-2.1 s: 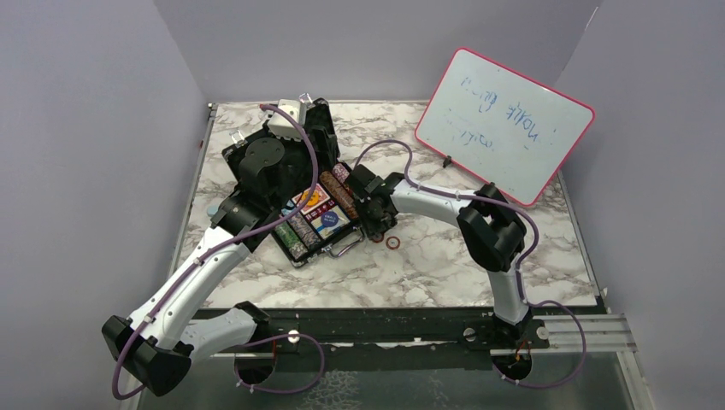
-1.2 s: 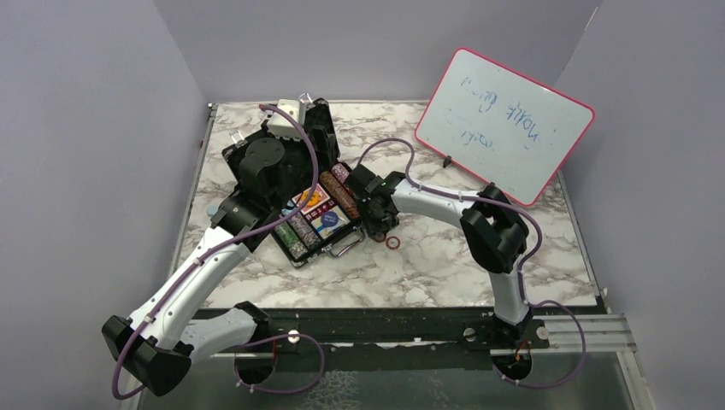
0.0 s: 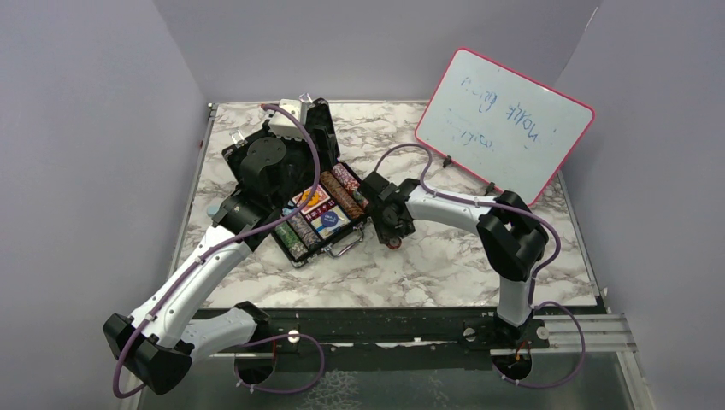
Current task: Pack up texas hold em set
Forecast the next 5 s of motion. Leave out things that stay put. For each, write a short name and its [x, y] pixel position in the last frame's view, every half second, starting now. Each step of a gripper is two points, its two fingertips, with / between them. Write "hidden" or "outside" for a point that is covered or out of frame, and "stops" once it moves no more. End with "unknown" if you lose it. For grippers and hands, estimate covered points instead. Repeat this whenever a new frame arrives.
red poker chip: [393, 241] [393, 241] [393, 241] hidden hidden hidden hidden hidden [368, 176] hidden hidden
red poker chip: [393, 242] [393, 242] [393, 242] hidden hidden hidden hidden hidden [368, 176] hidden hidden
robot's left gripper: [304, 131]/[333, 135] [304, 132]/[334, 135] [304, 132]/[334, 135] [307, 140]/[338, 142] [343, 183]/[366, 185] [359, 178]/[374, 179] [362, 172]/[369, 172] [364, 173]/[364, 173] [372, 184]/[372, 184] [371, 202]/[371, 202] [366, 204]/[370, 207]
robot's right gripper: [386, 241]/[401, 236] [386, 244]/[403, 239] [388, 244]/[397, 241] [386, 225]/[396, 224] [380, 177]/[390, 179] [370, 169]/[378, 173] [363, 169]/[371, 173] [365, 160]/[382, 171] [409, 170]/[425, 185] [413, 178]/[429, 192] [412, 180]/[427, 194]

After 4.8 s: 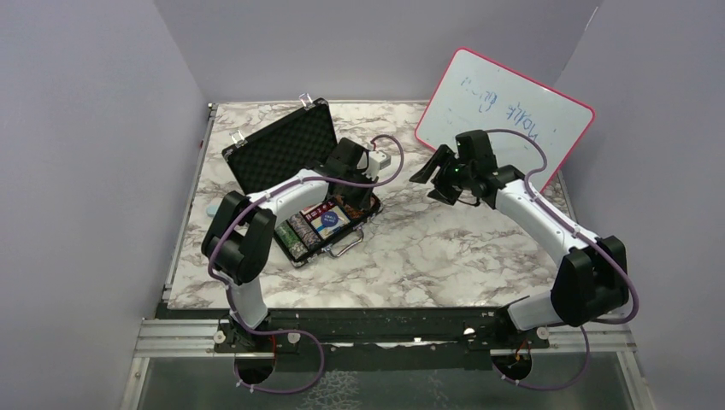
black poker case: [301, 181] [301, 181] [302, 181] [304, 183] [307, 190] [318, 210] stops
robot's left gripper: [369, 206]/[369, 206] [366, 199]/[373, 203] [328, 128]/[358, 144] [275, 106]/[308, 116] [288, 130]/[314, 135] [322, 169]/[341, 173] [336, 204]/[344, 205] [338, 212]/[342, 213] [340, 211]/[343, 211] [340, 210]/[343, 210] [306, 206]/[321, 203]
robot's right gripper: [413, 179]/[428, 193] [411, 181]/[427, 195] [411, 182]/[427, 195] [411, 182]/[427, 195] [411, 182]/[427, 195] [412, 184]/[428, 194] [386, 208]/[393, 209] [378, 213]/[380, 213] [379, 217]/[380, 217] [378, 224]/[379, 224] [351, 242]/[357, 239]

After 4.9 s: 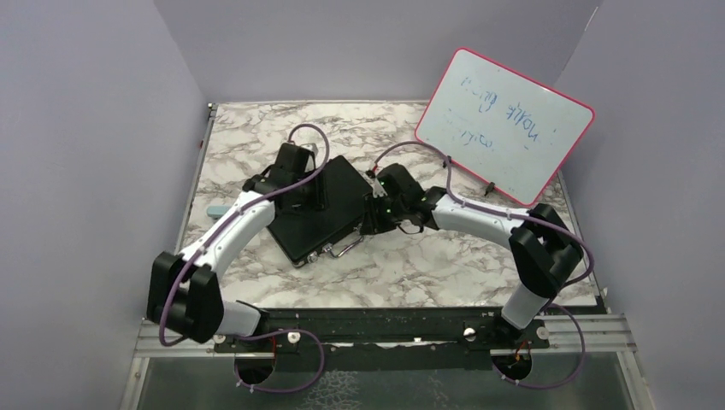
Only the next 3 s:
robot's left gripper: [315, 208]/[330, 206] [295, 228]/[302, 226] [299, 237]/[299, 237] [299, 236]/[299, 236] [294, 228]/[299, 226] [240, 176]/[274, 173] [196, 177]/[239, 173]
robot's right gripper: [361, 233]/[367, 231] [317, 250]/[322, 247] [314, 257]/[316, 256] [323, 267]/[323, 267] [332, 255]/[334, 254] [397, 195]/[424, 191] [479, 171]/[508, 169]

